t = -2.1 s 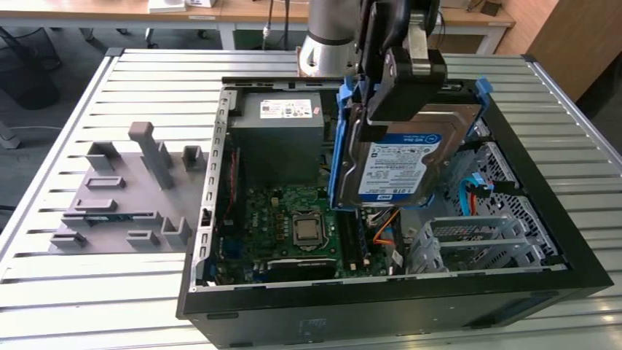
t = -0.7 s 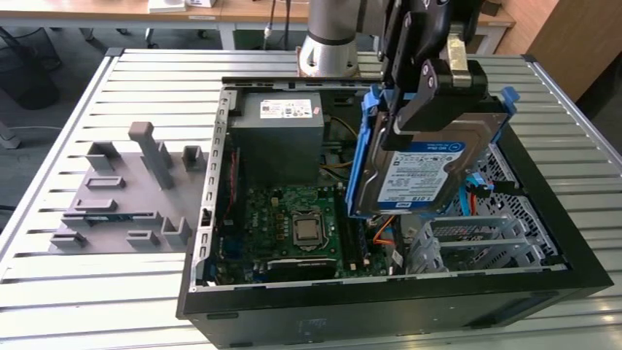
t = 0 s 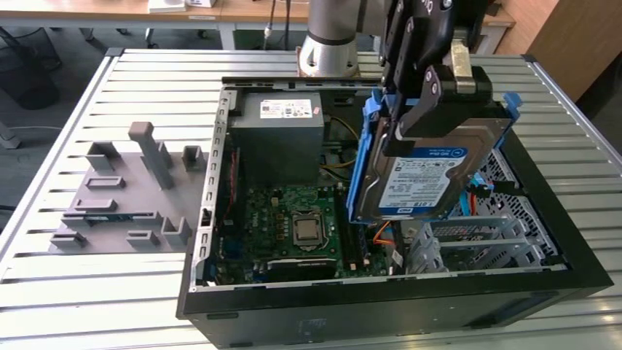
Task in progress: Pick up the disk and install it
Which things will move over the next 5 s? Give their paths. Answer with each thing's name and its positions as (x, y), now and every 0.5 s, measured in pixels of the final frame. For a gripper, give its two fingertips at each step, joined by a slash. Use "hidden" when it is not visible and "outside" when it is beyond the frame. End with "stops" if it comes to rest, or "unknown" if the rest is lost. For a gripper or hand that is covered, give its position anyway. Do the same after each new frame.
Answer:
hard disk in blue caddy: (426, 162) (435, 166) (448, 169) (466, 172) (470, 172) (477, 172) (485, 173) (494, 175) (504, 176) (513, 178) (518, 179)
gripper: (388, 128)/(395, 151) (396, 133)/(403, 157) (412, 136)/(420, 159) (429, 138)/(438, 161) (437, 138)/(446, 161) (437, 138)/(447, 161) (451, 140)/(462, 163) (459, 141)/(469, 164) (472, 143)/(484, 166) (484, 145)/(496, 167) (490, 146)/(502, 169)

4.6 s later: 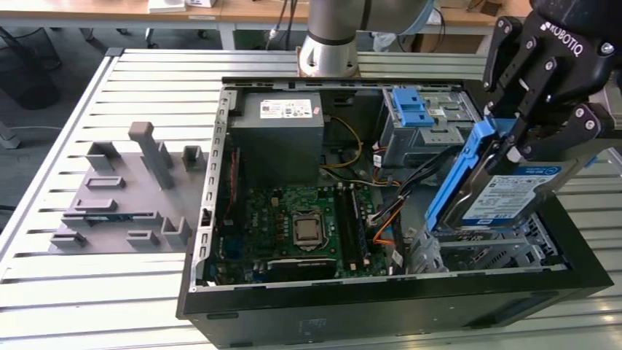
gripper: (486, 145)/(498, 168) (491, 147)/(503, 169) (494, 148)/(506, 170) (494, 148)/(507, 171) (493, 150)/(506, 172) (492, 153)/(504, 175) stops

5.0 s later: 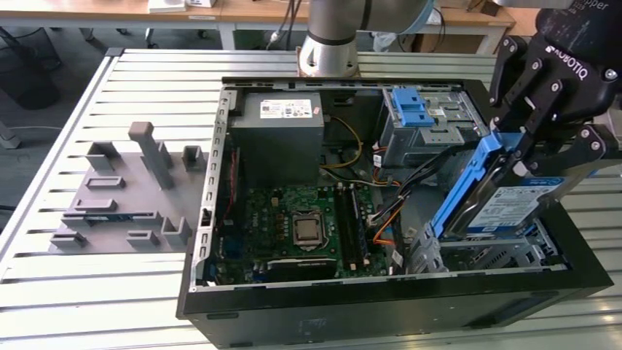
hard disk in blue caddy: (519, 190) (518, 190) (517, 191) (516, 192) (515, 193) (513, 194) (512, 195) (511, 196) (509, 198) (507, 200) (505, 203)
gripper: (492, 157)/(504, 179) (491, 158)/(503, 180) (490, 159)/(502, 181) (489, 160)/(501, 183) (488, 161)/(500, 183) (487, 163)/(499, 185) (486, 164)/(498, 187) (485, 165)/(497, 188) (484, 167)/(495, 190) (482, 169)/(494, 192) (480, 172)/(492, 194)

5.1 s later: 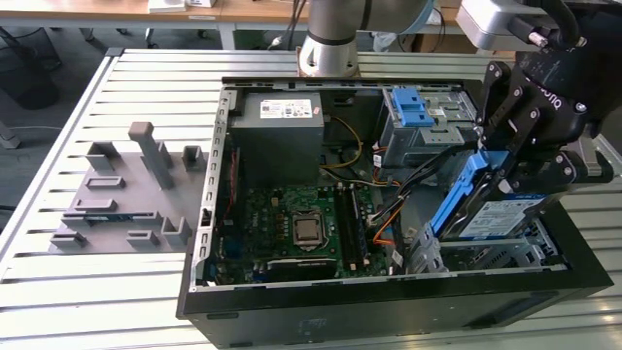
hard disk in blue caddy: (504, 203) (502, 205) (500, 207) (498, 208) (496, 210) (494, 212) (492, 214) (491, 215) (490, 217) stops
gripper: (480, 172)/(491, 194) (478, 174)/(489, 196) (477, 177)/(487, 198) (475, 179)/(486, 200) (474, 180)/(484, 202) (472, 182)/(482, 204) (471, 184)/(481, 206) (469, 186)/(479, 207) (468, 188)/(478, 209) stops

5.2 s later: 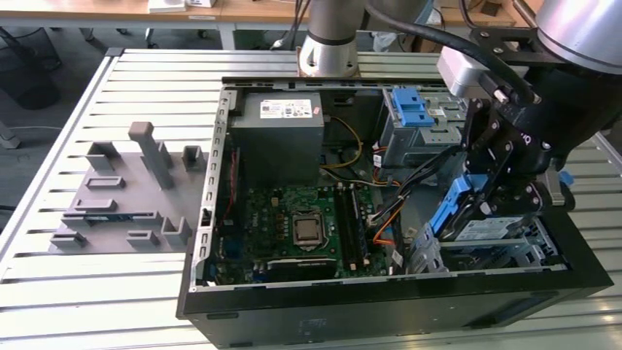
hard disk in blue caddy: (486, 221) (485, 222) (483, 224) (481, 226) (480, 227) (478, 229) (478, 229) (478, 229) (470, 242) (461, 257) (461, 257)
gripper: (464, 192)/(474, 213) (463, 194)/(472, 215) (461, 195)/(471, 217) (460, 197)/(469, 218) (459, 199)/(468, 220) (457, 201)/(466, 222) stops

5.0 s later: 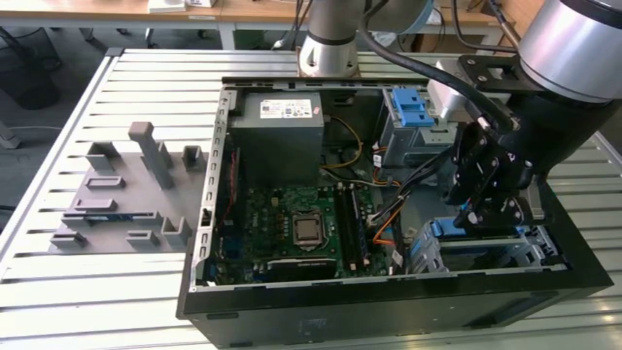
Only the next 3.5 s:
gripper: (455, 200)/(466, 225) (458, 208)/(463, 219) (461, 214)/(461, 214) (461, 214)/(461, 214) (461, 214)/(461, 214) (461, 214)/(461, 214) (468, 213)/(468, 214) (470, 212)/(470, 213)

